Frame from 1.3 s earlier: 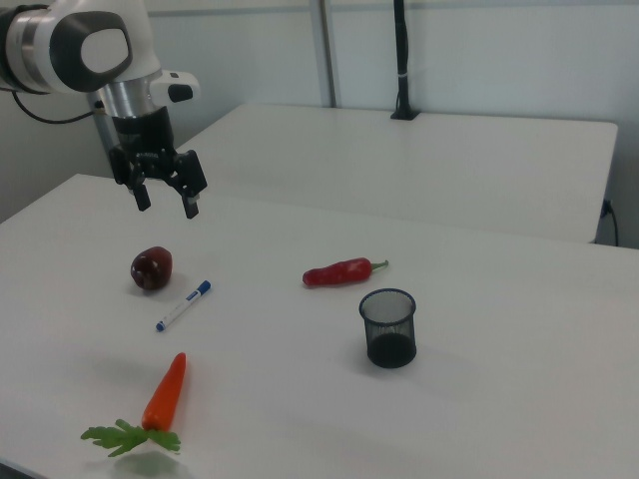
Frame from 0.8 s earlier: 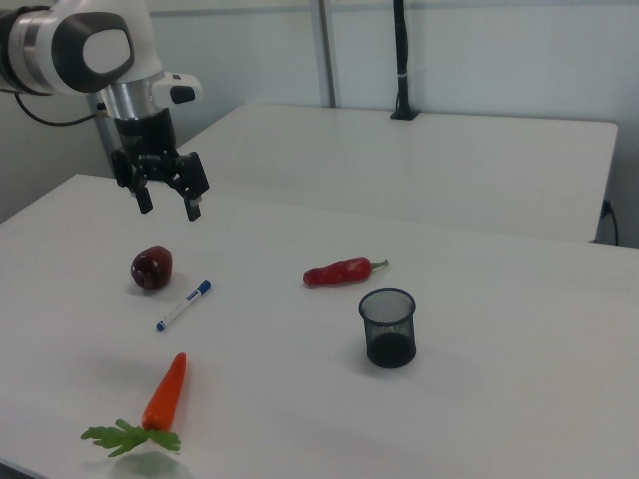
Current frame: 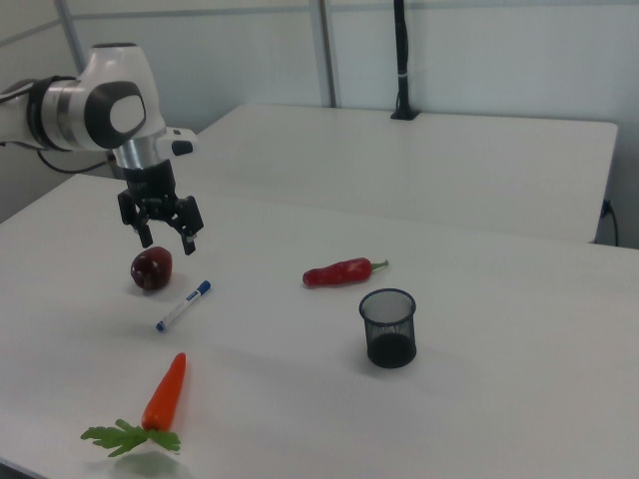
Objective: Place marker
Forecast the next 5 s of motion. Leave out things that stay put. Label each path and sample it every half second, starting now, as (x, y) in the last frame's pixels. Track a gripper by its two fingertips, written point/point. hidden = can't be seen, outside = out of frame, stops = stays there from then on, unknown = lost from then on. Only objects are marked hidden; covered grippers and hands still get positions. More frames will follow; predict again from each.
white marker with blue cap: (184, 305) (184, 305) (184, 305) (184, 305) (200, 290) (240, 254) (280, 218) (325, 233) (372, 257) (403, 275) (404, 286)
black robot gripper: (148, 245)/(191, 252) (165, 268)/(203, 274) (176, 283)/(205, 288) (184, 291)/(200, 295) (206, 281)/(213, 285) (246, 245)/(254, 249) (287, 209)/(294, 213) (333, 223)/(340, 227) (380, 247)/(387, 251) (410, 264)/(417, 268) (408, 265)/(421, 272)

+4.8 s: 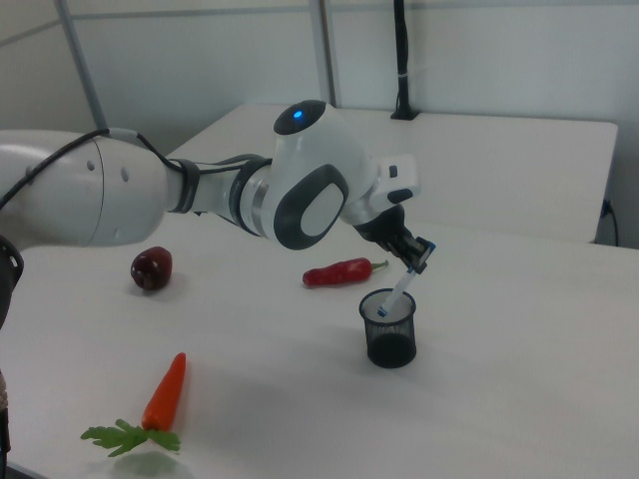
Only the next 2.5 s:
white marker with blue cap: (407, 279) (399, 297) (390, 315) stops
black robot gripper: (414, 268)/(421, 272) (397, 259)/(420, 270) (380, 249)/(418, 269) (294, 209)/(335, 220) (223, 198)/(266, 207) (181, 194)/(225, 201)

